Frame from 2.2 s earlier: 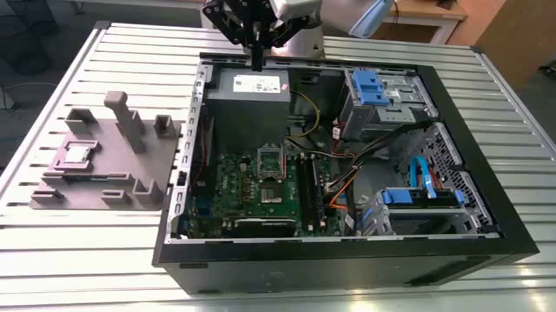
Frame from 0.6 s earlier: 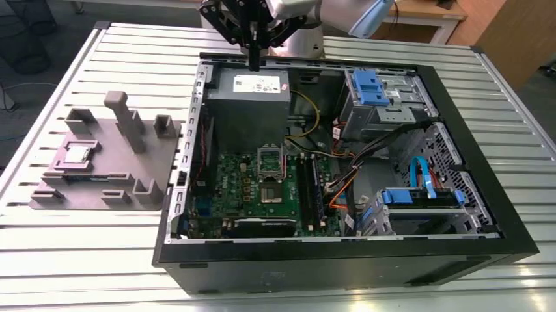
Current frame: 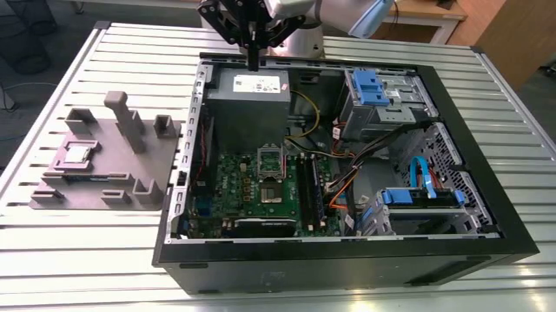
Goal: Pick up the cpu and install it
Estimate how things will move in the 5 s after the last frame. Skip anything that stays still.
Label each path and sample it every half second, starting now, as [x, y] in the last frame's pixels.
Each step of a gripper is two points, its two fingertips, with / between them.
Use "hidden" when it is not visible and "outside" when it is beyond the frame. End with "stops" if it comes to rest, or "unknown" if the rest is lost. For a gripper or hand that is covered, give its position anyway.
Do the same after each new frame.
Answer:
gripper: [255, 71]/[254, 71] [254, 71]/[253, 71] [254, 71]/[253, 71] [253, 71]/[252, 71] [252, 71]/[251, 71] [251, 71]/[250, 71] [249, 71]/[248, 71] [242, 71]/[242, 71] stops

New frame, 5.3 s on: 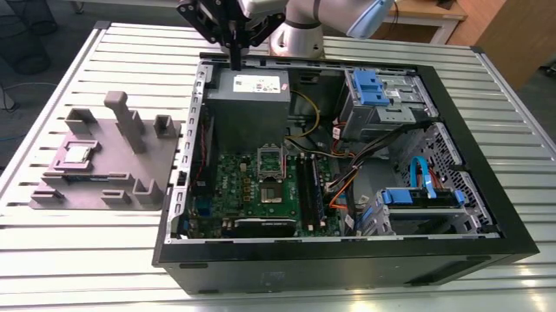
gripper: [238, 71]/[237, 71] [236, 71]/[236, 71] [234, 71]/[234, 71] [232, 71]/[231, 71] [230, 71]/[230, 71] [229, 71]/[229, 71] [228, 71]/[227, 71] [227, 71]/[226, 71] stops

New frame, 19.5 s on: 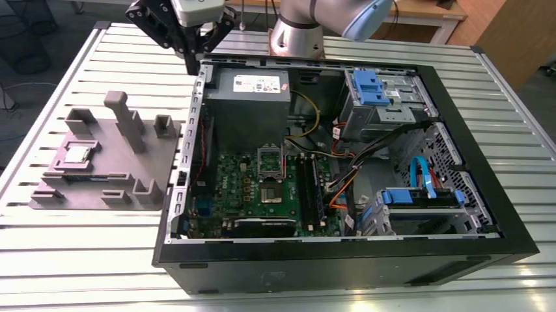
gripper: [196, 76]/[196, 76] [195, 77]/[195, 76] [194, 77]/[194, 77] [192, 77]/[192, 77] [191, 77]/[191, 77] [190, 77]/[190, 77] [189, 77]/[188, 77] stops

